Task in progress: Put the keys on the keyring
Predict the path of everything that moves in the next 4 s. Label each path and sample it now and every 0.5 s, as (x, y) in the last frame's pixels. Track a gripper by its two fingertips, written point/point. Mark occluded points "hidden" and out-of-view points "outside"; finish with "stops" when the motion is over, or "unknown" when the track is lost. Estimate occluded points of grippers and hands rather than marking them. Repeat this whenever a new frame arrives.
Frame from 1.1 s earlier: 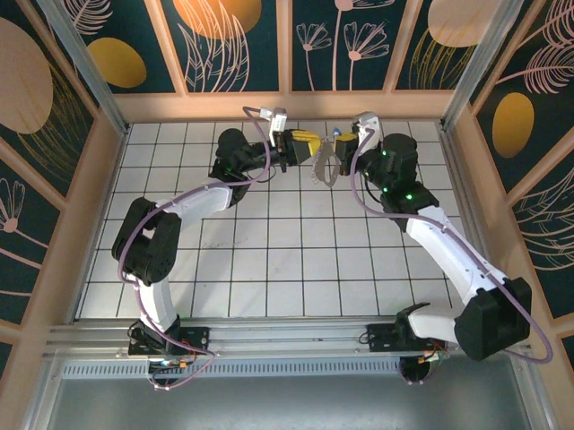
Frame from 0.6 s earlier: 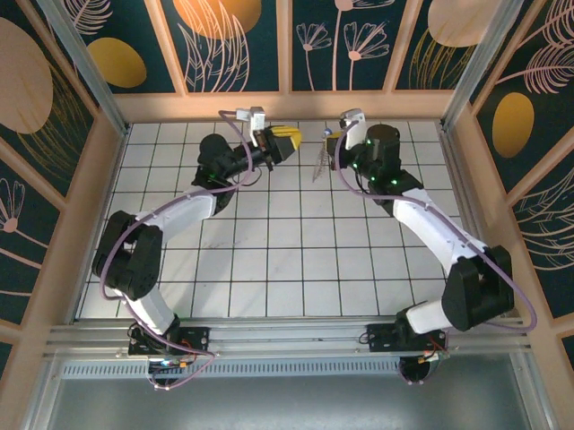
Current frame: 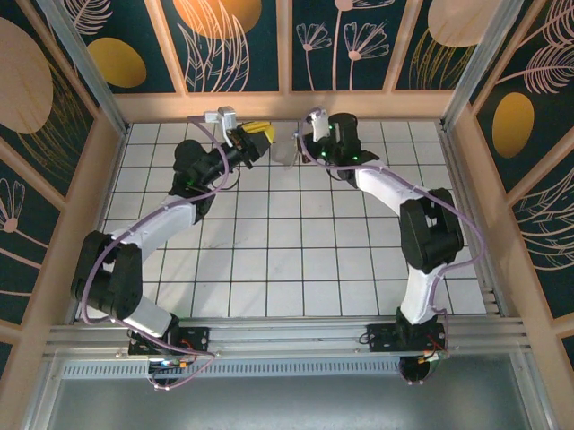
metal keyring plate with rings: (284, 153) (279, 176) (278, 194) (274, 201) stops
blue-headed key: (297, 135) (286, 191) (278, 216) (261, 233) stops
robot's left gripper: (269, 125)/(273, 128) (265, 132)/(270, 135) (266, 134)/(270, 137) (267, 137)/(272, 140) (245, 137)/(264, 148) (209, 160)/(240, 167) (175, 177)/(209, 177) (155, 192)/(189, 188) (157, 200)/(189, 197)
robot's right gripper: (298, 139)/(298, 139) (288, 195)/(288, 195) (280, 216)/(280, 216) (268, 235)/(280, 230) (309, 195)/(331, 190) (367, 160)/(397, 167) (397, 171)/(427, 183) (395, 181)/(426, 191) (390, 197)/(421, 203)

